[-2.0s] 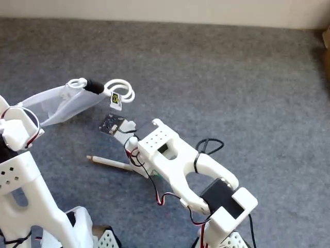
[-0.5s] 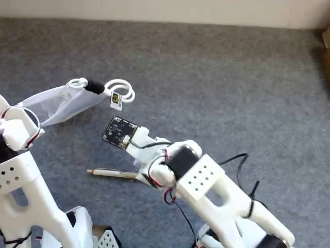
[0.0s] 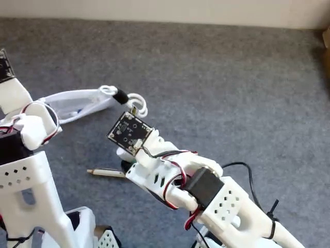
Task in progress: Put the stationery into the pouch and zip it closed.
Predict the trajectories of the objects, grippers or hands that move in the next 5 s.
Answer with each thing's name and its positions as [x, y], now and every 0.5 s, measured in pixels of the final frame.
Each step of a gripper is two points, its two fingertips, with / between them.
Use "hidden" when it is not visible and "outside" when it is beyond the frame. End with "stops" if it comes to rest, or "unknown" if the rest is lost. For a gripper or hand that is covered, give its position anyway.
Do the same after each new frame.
translucent mesh zipper pouch: [77, 106] [81, 110] stops
green and white glue stick: [129, 157] [116, 141] [98, 113] [88, 108] [77, 102] [72, 102] [72, 106] [71, 106] [73, 104] [76, 109] [78, 113]
left gripper: [48, 111]/[52, 115] [53, 113]/[56, 117] [53, 114]/[56, 118] [53, 114]/[56, 118] [54, 114]/[57, 118] [54, 114]/[57, 118] [54, 114]/[57, 118] [54, 114]/[57, 118] [55, 114]/[58, 118] stops
right gripper: [122, 162]/[131, 150] [106, 143]/[118, 132] [83, 113]/[99, 100] [73, 106]/[88, 93] [62, 100]/[77, 86] [59, 101]/[74, 89] [59, 107]/[75, 96] [58, 107]/[74, 96] [61, 104]/[79, 95] [62, 102]/[81, 90] [70, 96]/[86, 83]

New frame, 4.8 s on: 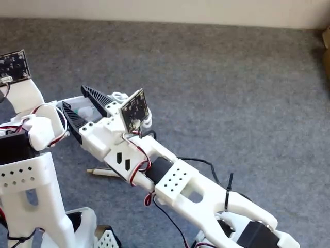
translucent mesh zipper pouch: [84, 111] [84, 112] [82, 112] [81, 111] [73, 109] [67, 107] stops
green and white glue stick: [79, 113] [76, 114] [77, 113] [76, 113] [71, 112] [68, 111] stops
left gripper: [57, 112]/[60, 116] [56, 114]/[59, 118] [53, 114]/[56, 118] [51, 115]/[54, 119] [44, 115]/[47, 119] [39, 115]/[42, 119] stops
right gripper: [62, 101]/[82, 86] [81, 88]/[91, 79] [102, 91]/[112, 81] [105, 141]/[113, 129] [105, 166]/[113, 154] [96, 167]/[106, 156] [95, 171]/[103, 160] [99, 177]/[106, 165] [104, 178]/[110, 167] [108, 178]/[112, 168] [115, 180]/[118, 172]

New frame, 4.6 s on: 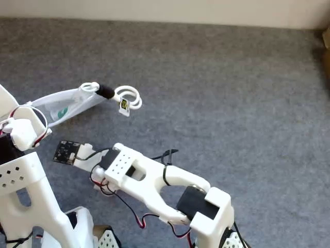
translucent mesh zipper pouch: [66, 106] [66, 106] [66, 106] [66, 106] [68, 106] [76, 107] [81, 110] stops
green and white glue stick: [68, 110] [68, 110] [68, 110] [68, 110] [69, 110] [73, 112] [76, 113] stops
white pen with gold trim: hidden hidden hidden [154, 190] hidden hidden [111, 150] [103, 146] [92, 141] [88, 124] [78, 109]
left gripper: [38, 114]/[41, 118] [38, 114]/[41, 118] [38, 114]/[41, 118] [38, 114]/[41, 118] [40, 113]/[43, 117] [48, 112]/[51, 116] [53, 113]/[56, 117] stops
right gripper: [108, 178]/[112, 168] [116, 181]/[119, 173] [124, 184]/[127, 178] [130, 185]/[132, 179] [122, 173]/[125, 168] [110, 161]/[116, 155] [102, 147]/[111, 138] [95, 137]/[106, 129] [87, 134]/[101, 125] [86, 120]/[98, 107] [68, 109]/[81, 96]

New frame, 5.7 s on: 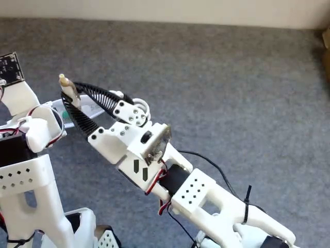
translucent mesh zipper pouch: [82, 111] [82, 111] [82, 111] [82, 111] [82, 111] [82, 111] [86, 113] [89, 114] [90, 116] stops
white pen with gold trim: [72, 95] [68, 92] [64, 90] [74, 89] [82, 117] [78, 117] [79, 117] [80, 118] [82, 119] [83, 120] [84, 120]
right gripper: [61, 92]/[73, 82] [57, 89]/[69, 80] [54, 86]/[65, 77] [67, 73]/[81, 68] [73, 80]/[90, 68] [76, 78]/[93, 65] [103, 103]/[120, 88] [125, 124]/[141, 107] [126, 126]/[142, 110] [128, 128]/[143, 114] [128, 129]/[142, 115]

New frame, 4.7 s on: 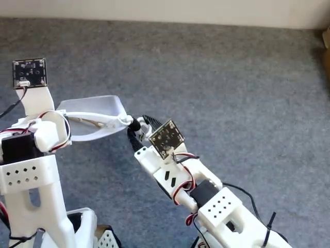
translucent mesh zipper pouch: [91, 117] [92, 117] [93, 116] [93, 116] [93, 116] [93, 116] [93, 115] [99, 115] [122, 109] [146, 103] [166, 117]
left gripper: [58, 118]/[62, 120] [58, 118]/[63, 120] [59, 118]/[64, 120] [60, 118]/[64, 120] [60, 119]/[64, 121] [60, 119]/[64, 121] [61, 118]/[65, 120] [68, 118]/[72, 120] [100, 119]/[103, 121] [131, 120]/[135, 123] [143, 131]/[146, 135]
right gripper: [128, 128]/[143, 115] [127, 130]/[141, 116] [126, 131]/[140, 116] [125, 132]/[138, 117] [125, 130]/[139, 114] [127, 128]/[136, 118] [126, 131]/[135, 122] [133, 144]/[140, 136] [133, 154]/[140, 146] [132, 164]/[140, 155] [133, 165]/[139, 157]

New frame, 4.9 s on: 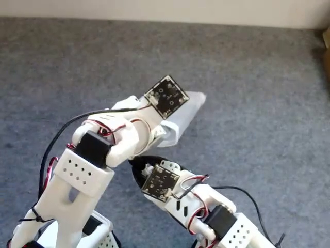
translucent mesh zipper pouch: [166, 117] [166, 119] [168, 119] [171, 121] [178, 123] [189, 124] [192, 124] [193, 129] [192, 131] [190, 127] [190, 125]
green and white glue stick: hidden [181, 108] [182, 108] [184, 109] [187, 110] [190, 109] [191, 109] [190, 114] stops
white pen with gold trim: hidden [174, 118] [174, 118] [175, 121] [179, 122] [185, 121] [187, 122] [187, 130] [186, 131] [186, 128] [186, 126]
blue and white pen: hidden [169, 104] [169, 104] [169, 107] [172, 110] [177, 111] [179, 112] [179, 118] stops
left gripper: [144, 131]/[147, 134] [138, 134]/[142, 138] [129, 135]/[134, 143] [111, 135]/[124, 152] [112, 135]/[128, 161] [129, 134]/[143, 167] [151, 136]/[170, 168] [163, 133]/[181, 164] [167, 134]/[182, 164] [173, 139]/[178, 156] [176, 141]/[176, 151]
right gripper: [132, 165]/[139, 157] [135, 164]/[142, 156] [140, 159]/[147, 151] [151, 160]/[158, 152] [167, 161]/[176, 153] [186, 158]/[195, 151] [191, 160]/[202, 153] [192, 162]/[204, 154] [188, 164]/[200, 157] [193, 159]/[205, 152] [203, 147]/[216, 141]

